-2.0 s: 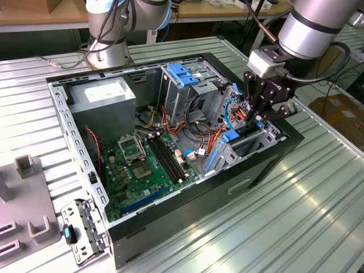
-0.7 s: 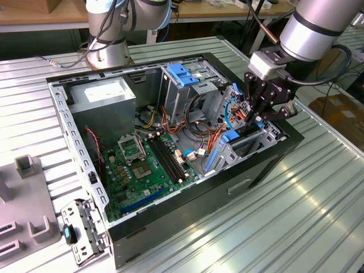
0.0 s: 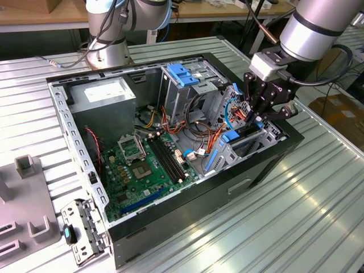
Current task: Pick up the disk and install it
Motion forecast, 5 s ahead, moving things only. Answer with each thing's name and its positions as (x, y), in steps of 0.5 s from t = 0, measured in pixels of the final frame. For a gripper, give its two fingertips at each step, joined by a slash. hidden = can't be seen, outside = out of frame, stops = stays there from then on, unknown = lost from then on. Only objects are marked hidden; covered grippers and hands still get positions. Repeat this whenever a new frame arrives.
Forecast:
gripper: (251, 119)/(253, 122) (251, 120)/(253, 122) (251, 120)/(253, 122) (250, 121)/(252, 123) (250, 122)/(252, 124) (253, 118)/(254, 119) (254, 117)/(255, 117) (256, 114)/(256, 114) (257, 111)/(257, 112) stops

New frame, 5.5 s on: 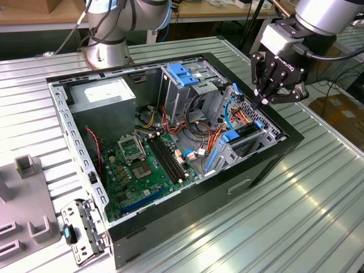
gripper: (257, 106)/(257, 106) (257, 104)/(257, 104) (255, 103)/(255, 103) (252, 102)/(253, 102) (250, 100)/(250, 100) (248, 97)/(248, 97) (247, 97)/(248, 97) (248, 95)/(248, 95) (244, 91)/(244, 91) (238, 89)/(242, 93) (236, 90)/(242, 95)

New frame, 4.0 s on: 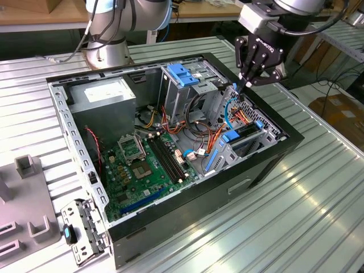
gripper: (244, 91)/(244, 91) (238, 89)/(242, 93) (236, 90)/(242, 95) (237, 92)/(243, 98) (237, 95)/(244, 100) (239, 98)/(241, 99) (239, 100)/(241, 101) (238, 101)/(242, 104) (235, 100)/(243, 106) (234, 101)/(244, 108) (236, 103)/(241, 107)

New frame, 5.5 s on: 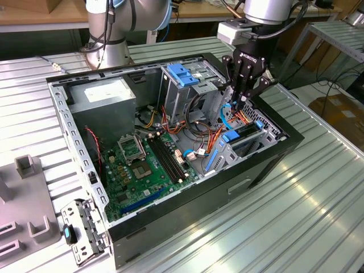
gripper: (236, 104)/(240, 106) (237, 104)/(241, 107) (237, 104)/(243, 108) (240, 107)/(247, 111) (242, 108)/(244, 110) (242, 109)/(244, 110) (241, 108)/(245, 110) (241, 108)/(245, 111) (242, 110)/(244, 112) (242, 111)/(244, 113) (246, 115)/(248, 116)

